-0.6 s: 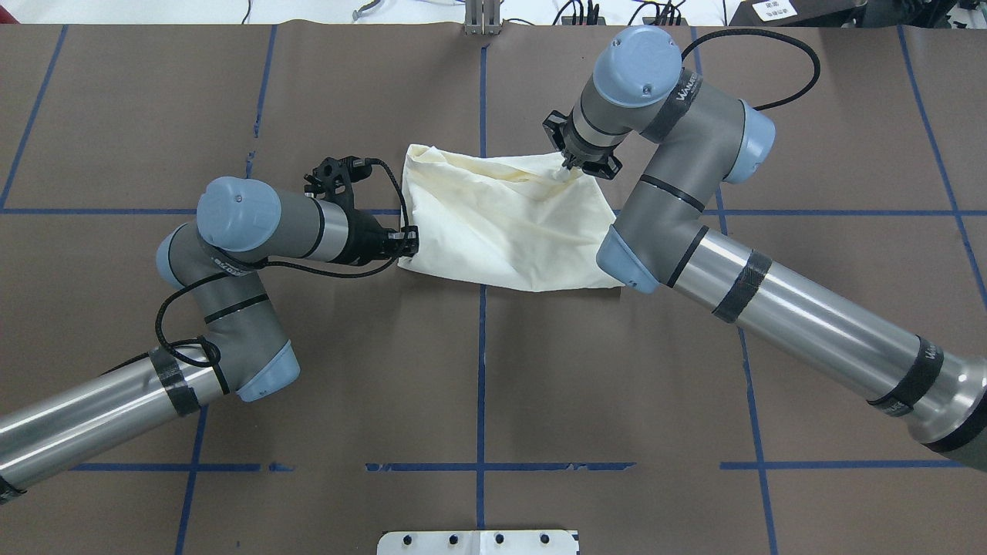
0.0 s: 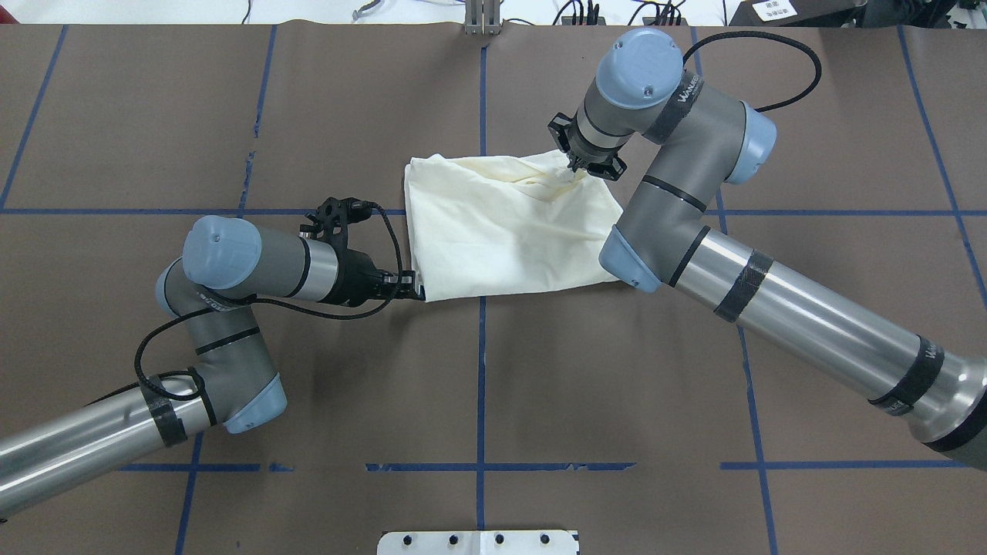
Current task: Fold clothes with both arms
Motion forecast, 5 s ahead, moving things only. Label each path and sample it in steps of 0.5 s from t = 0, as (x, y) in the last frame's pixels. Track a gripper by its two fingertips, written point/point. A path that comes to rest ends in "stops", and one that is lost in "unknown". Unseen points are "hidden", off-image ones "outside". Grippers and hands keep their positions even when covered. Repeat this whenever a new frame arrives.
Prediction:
robot's left gripper: (428, 291)/(428, 291) (434, 310)/(435, 310) (437, 239)/(438, 239) (432, 239)/(432, 239) (417, 247)/(417, 247) (365, 228)/(365, 228) (179, 135)/(179, 135) outside outside outside outside
robot's right gripper: (574, 166)/(575, 167) (583, 152)/(590, 157) (593, 105)/(636, 131) (593, 99)/(641, 128) (593, 99)/(641, 128) (616, 103)/(665, 129) (778, 83)/(833, 102) (940, 118)/outside (980, 173)/outside (967, 172)/outside (960, 168)/outside

